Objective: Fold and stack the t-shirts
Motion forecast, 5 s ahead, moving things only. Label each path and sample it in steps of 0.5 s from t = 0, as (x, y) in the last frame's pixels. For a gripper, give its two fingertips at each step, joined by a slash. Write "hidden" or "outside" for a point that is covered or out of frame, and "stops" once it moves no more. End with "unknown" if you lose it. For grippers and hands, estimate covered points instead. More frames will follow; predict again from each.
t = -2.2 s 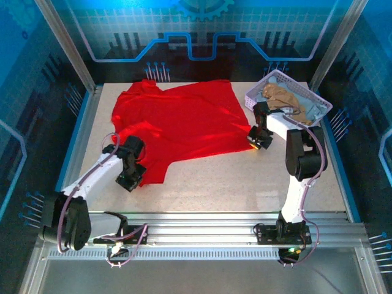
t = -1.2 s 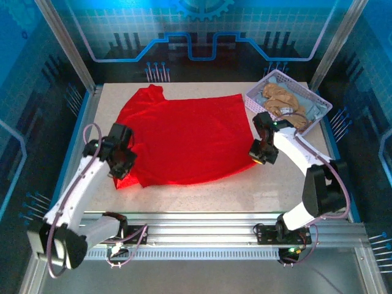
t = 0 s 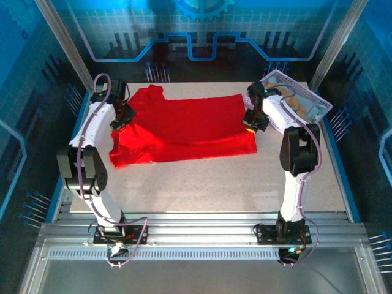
red t-shirt: (181, 128) (181, 127) (181, 127) (181, 127) (181, 127) (181, 127) (181, 127) (182, 137) (185, 147) stops
robot's left gripper: (126, 123)/(126, 123) (127, 121)/(127, 121) (124, 118)/(124, 118) (109, 142)/(119, 131) (111, 172)/(112, 160) (114, 166)/(114, 164) (109, 160)/(109, 160) (107, 168)/(107, 168) (111, 190)/(111, 185) (134, 170)/(140, 158) (149, 166)/(151, 162)
robot's right gripper: (251, 130)/(251, 130) (249, 128)/(249, 128) (248, 126)/(248, 126) (248, 129)/(260, 135) (249, 150)/(260, 156) (248, 149)/(258, 154) (253, 146)/(253, 146) (259, 157)/(259, 157) (262, 170)/(267, 172) (238, 150)/(249, 154) (225, 150)/(235, 153)

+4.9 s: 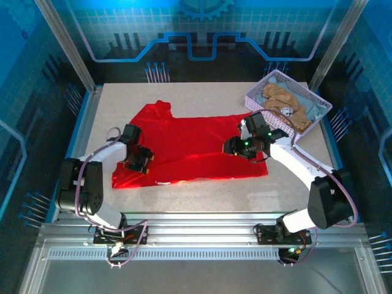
red t-shirt: (186, 148) (186, 148) (186, 148) (186, 148) (186, 148) (186, 148) (187, 144) (189, 145) (189, 145) (186, 151) (183, 157)
robot's left gripper: (148, 169)/(152, 161) (154, 153)/(154, 153) (165, 138)/(165, 138) (173, 142)/(173, 142) (156, 142)/(165, 138) (131, 171)/(132, 170) (122, 162)/(123, 162) (107, 157)/(113, 155) (127, 175)/(130, 171) (121, 189)/(123, 185) (112, 173)/(116, 166)
robot's right gripper: (225, 150)/(235, 153) (225, 150)/(234, 153) (224, 150)/(233, 152) (224, 150)/(233, 153) (224, 151)/(233, 153) (222, 163)/(230, 165) (229, 170)/(237, 172) (230, 169)/(238, 171) (241, 159)/(250, 162) (239, 172)/(249, 175) (237, 167)/(248, 170)

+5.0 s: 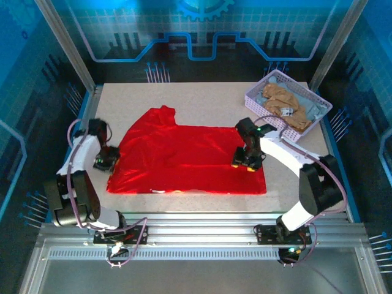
red t-shirt: (183, 157) (183, 157) (179, 159) (174, 160) (174, 160) (174, 160) (174, 160) (174, 160) (174, 160) (175, 164) (177, 174)
robot's left gripper: (112, 171)/(116, 164) (141, 129)/(144, 125) (131, 144)/(133, 140) (125, 133)/(132, 125) (137, 115)/(144, 107) (135, 111)/(143, 103) (138, 115)/(145, 110) (143, 117)/(143, 117) (134, 108)/(134, 108) (124, 132)/(124, 132) (117, 169)/(117, 169)
robot's right gripper: (237, 166)/(248, 169) (236, 133)/(245, 135) (229, 147)/(237, 149) (228, 134)/(238, 137) (240, 125)/(250, 127) (243, 126)/(244, 126) (243, 126)/(243, 126) (242, 127)/(243, 127) (243, 123)/(243, 123) (248, 128)/(248, 128) (253, 150)/(253, 150)

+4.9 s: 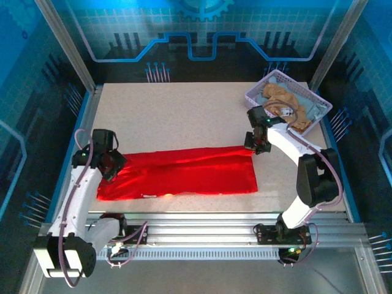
robot's left gripper: (118, 167)/(118, 167) (112, 175)/(113, 175) (114, 188)/(114, 188) (112, 192)/(118, 184) (113, 159)/(119, 151) (118, 158)/(122, 154) (119, 161)/(120, 160) (125, 150)/(129, 147) (136, 165)/(139, 163) (135, 168)/(137, 166) (135, 168)/(137, 166)
robot's right gripper: (253, 148)/(254, 148) (251, 151)/(252, 151) (252, 163)/(260, 164) (248, 161)/(254, 163) (248, 148)/(253, 151) (251, 150)/(251, 150) (258, 149)/(258, 149) (258, 160)/(267, 166) (253, 171)/(259, 179) (260, 173)/(260, 173) (260, 186)/(262, 187)

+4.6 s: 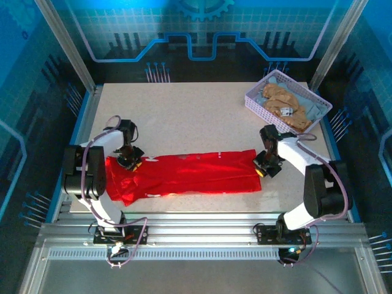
red t-shirt: (179, 175) (179, 175) (179, 176) (181, 174) (185, 161) (186, 157) (185, 158) (185, 159) stops
robot's left gripper: (135, 168)/(137, 167) (134, 168)/(137, 165) (114, 162)/(119, 156) (115, 167)/(117, 165) (117, 153)/(120, 148) (139, 145)/(147, 140) (147, 162)/(151, 160) (156, 171)/(156, 171) (161, 186)/(169, 182) (158, 170)/(165, 166) (171, 175)/(175, 173)
robot's right gripper: (261, 173)/(261, 173) (259, 184)/(263, 188) (241, 162)/(246, 165) (240, 162)/(245, 165) (243, 146)/(247, 148) (224, 128)/(233, 131) (208, 133)/(217, 136) (209, 136)/(218, 139) (212, 139)/(221, 142) stops

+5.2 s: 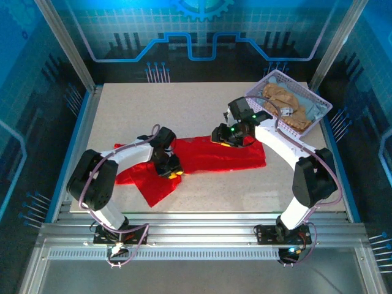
robot's left gripper: (176, 176)/(180, 174) (176, 179)/(182, 175) (128, 176)/(134, 170) (129, 176)/(134, 173) (128, 180)/(134, 175) (132, 175)/(133, 174) (130, 160)/(130, 160) (130, 149)/(130, 149) (129, 141)/(130, 141) (129, 141)/(130, 141) (118, 145)/(124, 142)
robot's right gripper: (213, 141)/(221, 143) (214, 142)/(222, 145) (202, 145)/(211, 146) (192, 146)/(200, 147) (192, 146)/(200, 148) (192, 147)/(200, 148) (192, 147)/(200, 148) (194, 146)/(201, 148) (194, 147)/(201, 148) (194, 146)/(202, 148) (200, 144)/(207, 146)

